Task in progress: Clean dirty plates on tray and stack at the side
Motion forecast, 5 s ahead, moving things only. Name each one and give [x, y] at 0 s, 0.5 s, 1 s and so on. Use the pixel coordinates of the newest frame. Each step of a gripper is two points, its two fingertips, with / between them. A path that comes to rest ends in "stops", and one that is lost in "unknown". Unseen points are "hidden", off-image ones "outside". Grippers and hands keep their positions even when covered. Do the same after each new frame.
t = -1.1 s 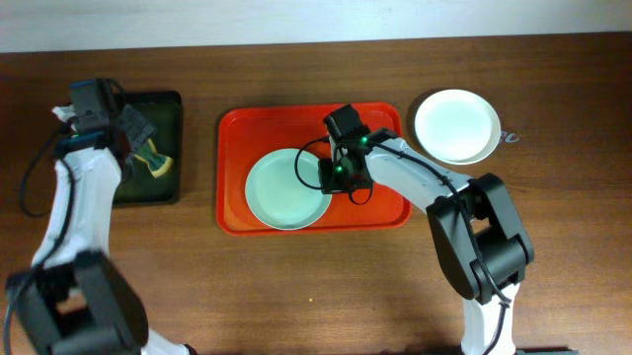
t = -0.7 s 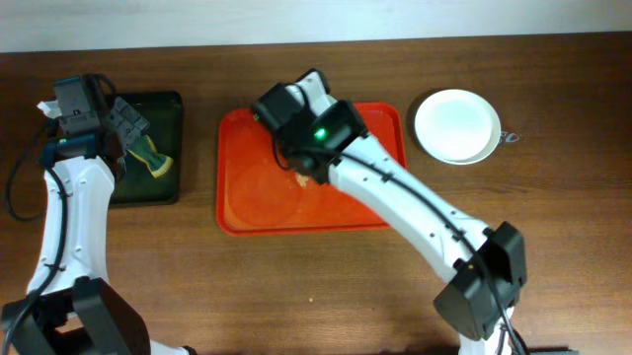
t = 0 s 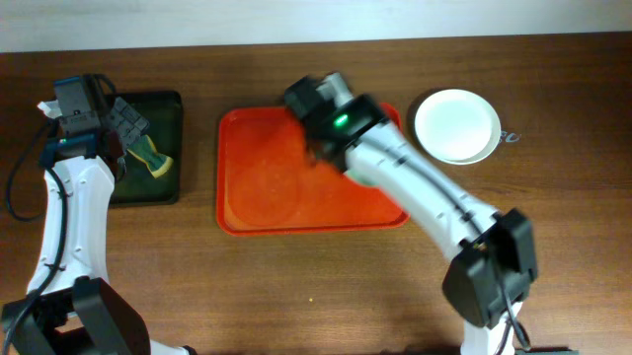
pale green plate: [363, 154] [424, 99] [453, 122] stops
robot's left gripper: [90, 157]/[127, 120] [90, 157]/[127, 120] [90, 157]/[126, 120] [90, 157]/[126, 120] [90, 157]/[126, 120] [90, 157]/[127, 120] [90, 157]/[127, 120] [90, 157]/[127, 120] [90, 157]/[127, 120] [68, 187]/[117, 147] [116, 225]/[177, 211]
robot's right gripper: [377, 115]/[377, 114] [523, 116]/[523, 116] [483, 134]/[522, 160] [479, 175]/[538, 192] [442, 178]/[498, 178] [432, 215]/[480, 208] [437, 212]/[487, 206] [434, 217]/[486, 208] stops

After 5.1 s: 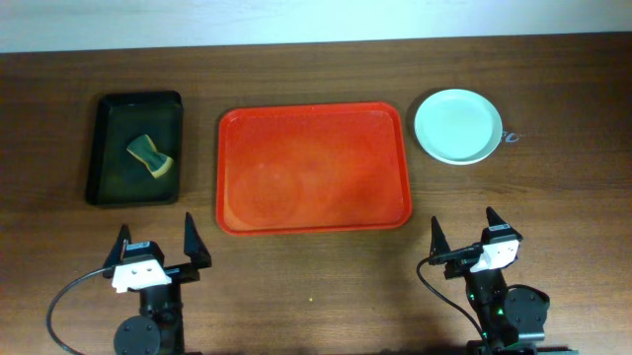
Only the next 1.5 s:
robot's left gripper: [127, 225]/[185, 213] [160, 223]/[216, 224] stops

